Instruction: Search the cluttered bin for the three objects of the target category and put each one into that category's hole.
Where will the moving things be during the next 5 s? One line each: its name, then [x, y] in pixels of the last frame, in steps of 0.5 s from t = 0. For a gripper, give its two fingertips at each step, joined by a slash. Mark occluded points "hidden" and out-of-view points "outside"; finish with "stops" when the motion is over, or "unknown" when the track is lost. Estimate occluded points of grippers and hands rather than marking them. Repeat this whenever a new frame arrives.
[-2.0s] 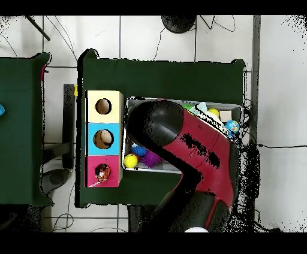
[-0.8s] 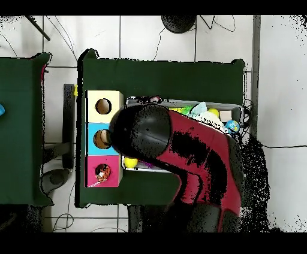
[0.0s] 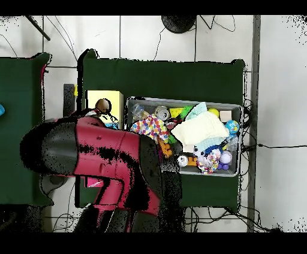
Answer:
gripper: [107, 118]/[116, 127] [93, 134]/[103, 142] [81, 148]/[91, 154] [89, 157]/[98, 162] [99, 153]/[108, 160] [102, 163]/[110, 170] [100, 175]/[109, 181] [100, 185]/[109, 191] [99, 192]/[106, 197] [98, 201]/[98, 201] [93, 202]/[93, 202]

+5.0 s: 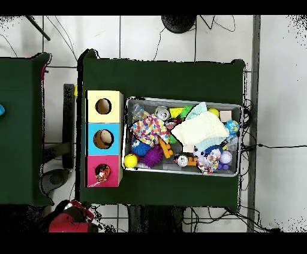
gripper: [93, 202]/[93, 202] [98, 197]/[98, 197] [105, 192]/[105, 192] [106, 190]/[106, 190] [100, 198]/[100, 198] [98, 191]/[98, 191] [101, 168]/[101, 168] [115, 155]/[115, 155] [117, 148]/[117, 148] [106, 147]/[106, 147] [102, 150]/[102, 150]

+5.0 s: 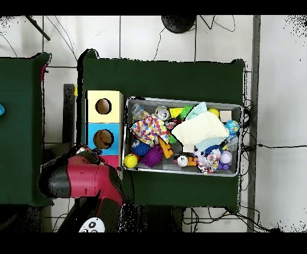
gripper: [102, 150]/[102, 150] [104, 151]/[104, 151] [101, 157]/[101, 157] [100, 157]/[100, 157] [100, 162]/[100, 162] [100, 162]/[100, 162] [98, 166]/[98, 166] [92, 181]/[92, 181] [93, 183]/[93, 183] [95, 183]/[95, 183] [98, 182]/[98, 182]

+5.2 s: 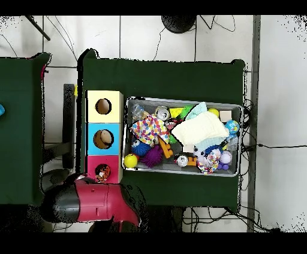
gripper: [99, 181]/[99, 181] [103, 183]/[103, 183] [107, 181]/[107, 181] [109, 178]/[109, 178] [109, 178]/[109, 178] [107, 175]/[107, 175] [113, 159]/[113, 159] [134, 142]/[134, 142] [150, 135]/[150, 135] [149, 133]/[149, 133] [147, 131]/[147, 131]

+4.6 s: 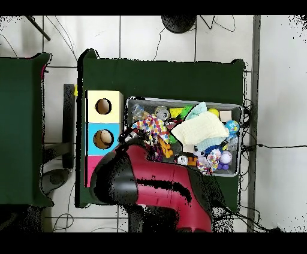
gripper: [149, 133]/[149, 133] [147, 131]/[147, 131] [146, 131]/[146, 131] [144, 132]/[144, 132] [141, 131]/[141, 131] [141, 130]/[141, 130] [145, 129]/[145, 129] [146, 133]/[146, 133] [144, 141]/[144, 141] stops

